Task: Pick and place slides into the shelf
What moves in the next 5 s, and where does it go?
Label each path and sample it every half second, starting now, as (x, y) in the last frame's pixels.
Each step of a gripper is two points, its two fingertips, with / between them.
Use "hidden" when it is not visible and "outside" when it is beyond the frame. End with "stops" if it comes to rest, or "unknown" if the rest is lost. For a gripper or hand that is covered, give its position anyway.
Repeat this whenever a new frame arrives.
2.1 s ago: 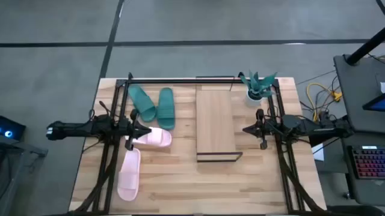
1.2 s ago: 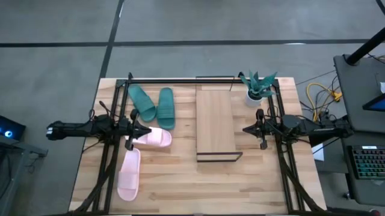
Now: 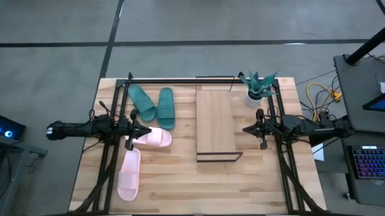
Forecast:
robot's left gripper: (152, 132)/(152, 132) (152, 132)/(152, 132) (152, 132)/(152, 132) (152, 132)/(152, 132) (152, 132)/(152, 132) (152, 132)/(152, 132) (152, 132)/(152, 132) (152, 131)/(152, 132) (150, 115)/(151, 121) (157, 109)/(159, 118) (164, 108)/(167, 117)
robot's right gripper: (243, 130)/(243, 130) (243, 130)/(243, 130) (243, 130)/(243, 130) (243, 130)/(243, 130) (243, 130)/(243, 130) (243, 130)/(243, 130) (243, 129)/(243, 129) (243, 128)/(243, 128) (248, 118)/(249, 112) (241, 115)/(243, 106) (236, 110)/(240, 101)

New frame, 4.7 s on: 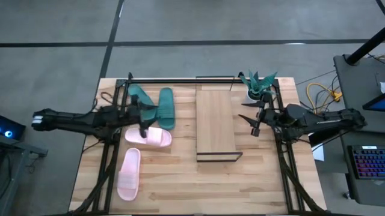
green slide sandal: (166, 108) (166, 108) (166, 108) (166, 108) (166, 108) (166, 107) (170, 107) (182, 110) (193, 113) (194, 116) (194, 117)
robot's left gripper: (162, 109)/(164, 118) (166, 110)/(168, 119) (166, 115)/(167, 123) (164, 112)/(165, 120) (165, 110)/(166, 117) (165, 111)/(165, 111) (168, 105)/(168, 105) (176, 108)/(176, 108) (184, 110)/(184, 110) (184, 112)/(184, 112) (184, 113)/(184, 113)
robot's right gripper: (238, 114)/(240, 105) (237, 110)/(240, 101) (236, 110)/(240, 101) (236, 110)/(240, 102) (236, 110)/(240, 102) (236, 110)/(240, 102) (237, 110)/(240, 101) (233, 121)/(234, 112) (220, 121)/(220, 110) (213, 118)/(212, 108) (209, 115)/(208, 107)

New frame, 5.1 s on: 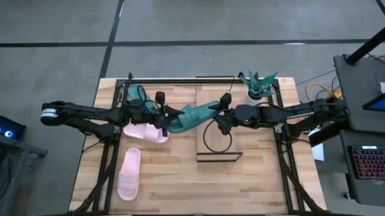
green slide sandal: (194, 116) (195, 116) (197, 113) (203, 107) (209, 101) (213, 97) stops
robot's left gripper: (184, 113)/(184, 113) (184, 112)/(184, 112) (180, 103)/(181, 112) (173, 101)/(175, 111) (174, 102)/(176, 113) stops
robot's right gripper: (209, 114)/(208, 108) (210, 112)/(210, 110) (213, 106)/(213, 104) (221, 103)/(221, 101) (225, 100)/(225, 98) (225, 99)/(225, 97) (224, 95)/(224, 94) (225, 96)/(224, 93) (229, 101)/(229, 95) (231, 103)/(231, 97) (216, 100)/(218, 95)

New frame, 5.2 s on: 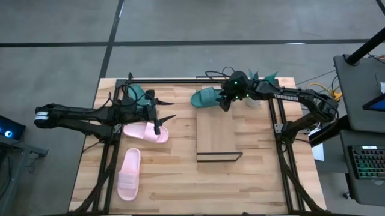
robot's right gripper: (215, 100)/(218, 96) (212, 103)/(214, 99) (211, 99)/(212, 99) (210, 98)/(211, 98) (209, 101)/(209, 101) (209, 102)/(209, 102) (210, 103)/(210, 103) (210, 105)/(211, 101) (215, 108)/(216, 102) (224, 116)/(224, 114) (225, 114)/(225, 113)

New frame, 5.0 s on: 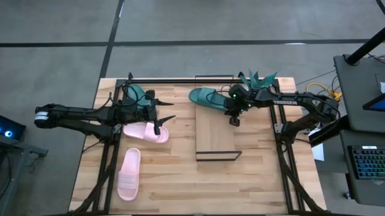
robot's left gripper: (174, 105)/(175, 115) (174, 105)/(175, 115) (174, 105)/(175, 115) (174, 105)/(175, 115) (174, 105)/(175, 115) (174, 105)/(175, 115) (174, 105)/(175, 115) (174, 105)/(175, 115) (160, 102)/(164, 110) (147, 111)/(152, 118) (146, 108)/(149, 114)
robot's right gripper: (225, 114)/(225, 113) (226, 110)/(226, 110) (226, 106)/(226, 106) (217, 110)/(217, 110) (215, 111)/(215, 111) (210, 110)/(210, 110) (208, 106)/(208, 106) (210, 106)/(210, 104) (215, 103)/(215, 97) (219, 99)/(219, 94) (219, 100)/(219, 95)

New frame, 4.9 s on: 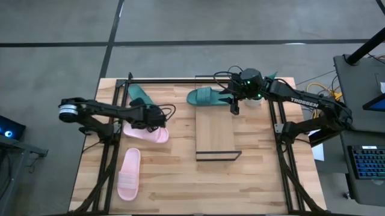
green slide sandal: (141, 103) (142, 103) (143, 101) (146, 100) (150, 98) (166, 104) (185, 111) (192, 113) (197, 114) (200, 113) (200, 111)
robot's left gripper: (145, 107)/(149, 114) (144, 107)/(147, 113) (143, 107)/(144, 109) (147, 105)/(147, 105) (151, 99)/(151, 99) (156, 92)/(156, 92) (174, 105)/(174, 105) (182, 107)/(182, 107) (183, 107)/(183, 107) (185, 106)/(185, 106) (186, 104)/(186, 104)
robot's right gripper: (219, 99)/(219, 94) (220, 101)/(220, 96) (220, 102)/(221, 97) (221, 101)/(221, 97) (221, 101)/(221, 97) (221, 99)/(222, 95) (227, 106)/(226, 102) (226, 121)/(224, 116) (222, 121)/(219, 112) (221, 120)/(219, 110) (220, 110)/(220, 108)

